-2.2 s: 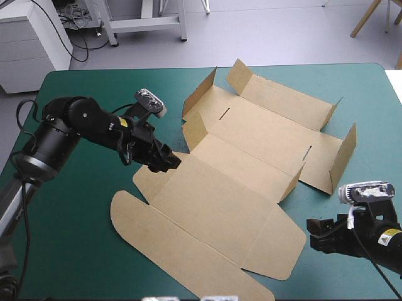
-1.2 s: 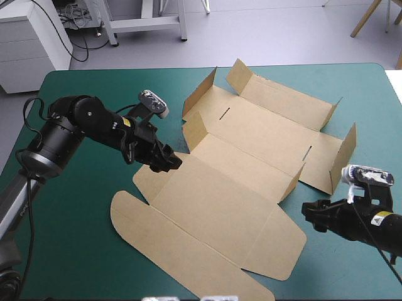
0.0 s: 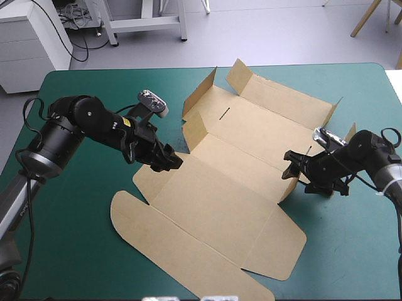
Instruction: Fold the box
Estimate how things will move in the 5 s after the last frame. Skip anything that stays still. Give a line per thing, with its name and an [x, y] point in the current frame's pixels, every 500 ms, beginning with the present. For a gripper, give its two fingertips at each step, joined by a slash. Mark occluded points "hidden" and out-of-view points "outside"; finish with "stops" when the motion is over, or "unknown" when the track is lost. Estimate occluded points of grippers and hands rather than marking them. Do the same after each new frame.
brown cardboard box: [236, 179] [235, 179] [231, 179] [223, 177] [208, 181] [209, 185] [198, 192] [195, 196] stops
left gripper: [173, 151]/[181, 162] [173, 151]/[181, 162] [152, 151]/[155, 165] [112, 141]/[122, 162] [86, 137]/[100, 164] [85, 138]/[99, 163] [86, 146]/[102, 167] [85, 145]/[102, 167] [80, 143]/[98, 165] [76, 141]/[95, 164] [80, 142]/[99, 164]
right gripper: [283, 177]/[306, 190] [292, 184]/[298, 184] [289, 174]/[295, 174] [278, 157]/[283, 155] [243, 148]/[247, 144] [230, 137]/[233, 132] [210, 142]/[211, 136] [204, 145]/[204, 134] [205, 142]/[209, 125] [221, 141]/[230, 122] [266, 141]/[278, 126]

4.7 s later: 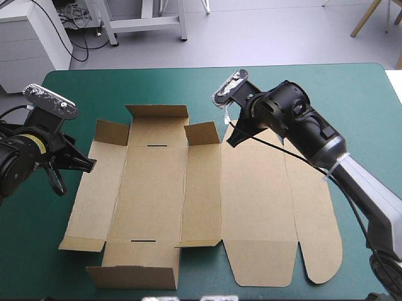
left gripper: [76, 141]/[95, 164] [84, 143]/[102, 165] [81, 141]/[102, 161] [75, 141]/[93, 156] [66, 153]/[74, 165] [57, 164]/[56, 175] [55, 176]/[46, 185] [78, 189]/[67, 200] [95, 198]/[84, 208] [104, 204]/[95, 209] [111, 208]/[105, 209]
right gripper: [232, 142]/[242, 123] [291, 141]/[305, 128] [304, 174]/[317, 163] [307, 200]/[319, 189] [307, 198]/[320, 187] [307, 196]/[320, 185] stops

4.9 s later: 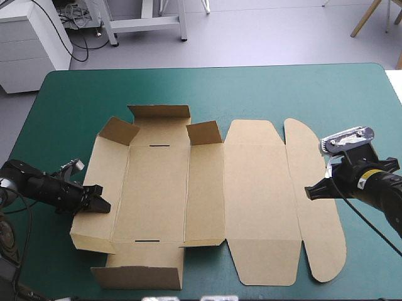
brown cardboard box: [200, 197] [203, 197] [216, 195] [217, 201] [219, 206] [220, 209] stops
left gripper: [111, 208]/[104, 209] [113, 207]/[107, 208] [125, 186]/[119, 187] [151, 161]/[148, 159] [177, 136]/[176, 132] [187, 130]/[187, 126] [186, 136]/[186, 132] [186, 141]/[186, 136] stops
right gripper: [308, 193]/[320, 183] [308, 193]/[320, 183] [308, 192]/[320, 182] [310, 182]/[324, 172] [313, 171]/[327, 162] [314, 166]/[330, 156] [325, 147]/[335, 124] [320, 97]/[325, 71] [297, 65]/[301, 47] [289, 84]/[293, 70] [286, 109]/[291, 97]

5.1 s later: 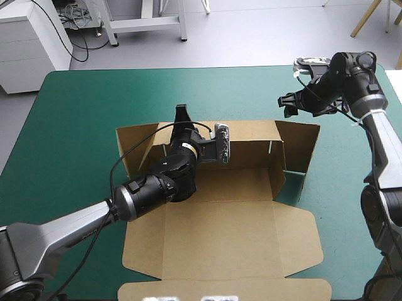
left gripper: [186, 142]/[186, 138] [186, 142]/[186, 138] [186, 142]/[186, 138] [186, 142]/[186, 138] [186, 142]/[186, 138] [187, 143]/[187, 139] [188, 145]/[188, 140] [201, 172]/[192, 131] [217, 204]/[206, 147] [218, 208]/[207, 147] [202, 179]/[204, 140]
right gripper: [286, 114]/[291, 102] [296, 137]/[297, 122] [290, 163]/[290, 149] [289, 179]/[286, 167] [279, 183]/[274, 175] [276, 179]/[274, 167] [272, 175]/[273, 159] [271, 173]/[274, 156] [268, 174]/[271, 156] [266, 172]/[270, 154] [266, 171]/[269, 153]

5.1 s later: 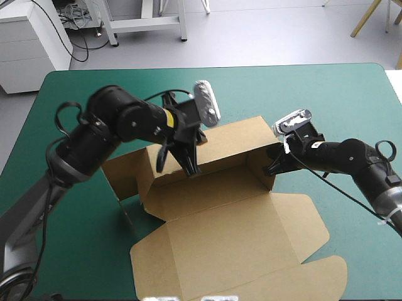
brown cardboard box: [220, 212] [223, 212] [237, 206] [245, 202] [243, 193] [242, 189] [244, 187] [251, 178] [258, 169] [265, 160] [272, 150]
left gripper: [197, 171]/[203, 138] [139, 123]/[131, 103] [123, 114]/[109, 96] [122, 113]/[106, 94] [124, 112]/[107, 94] [125, 119]/[110, 101] [126, 126]/[111, 110] [121, 125]/[107, 110] [115, 123]/[103, 111] [110, 126]/[100, 115] [104, 143]/[101, 135]
right gripper: [266, 171]/[269, 153] [267, 170]/[272, 153] [276, 154]/[281, 144] [271, 132]/[280, 127] [262, 118]/[272, 115] [266, 115]/[274, 109] [277, 111]/[281, 101] [286, 106]/[293, 99] [296, 100]/[304, 96] [307, 94]/[317, 93] [322, 85]/[333, 84]

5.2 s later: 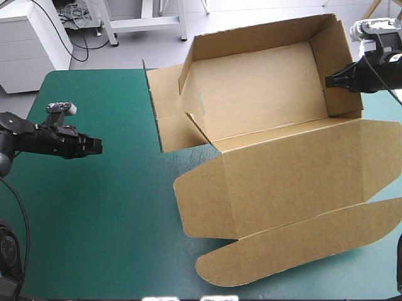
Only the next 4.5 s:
brown cardboard box: [274, 146] [269, 146] [269, 146] [267, 148] [260, 147] [251, 140] [244, 127] [244, 121] [246, 124] [248, 127]
left gripper: [102, 150]/[101, 142] [129, 148]/[128, 145] [147, 137]/[147, 133] [159, 132]/[158, 128] [157, 122]/[157, 118] [163, 119]/[159, 111] [182, 106]/[166, 94] [192, 95]/[172, 84] [193, 92]/[176, 84] [194, 89]/[179, 84]
right gripper: [327, 82]/[339, 80] [325, 81]/[337, 79] [325, 81]/[337, 79] [321, 82]/[332, 79] [299, 84]/[311, 79] [274, 83]/[286, 77] [268, 76]/[280, 69] [270, 72]/[282, 65] [271, 73]/[283, 67] [272, 74]/[284, 68]

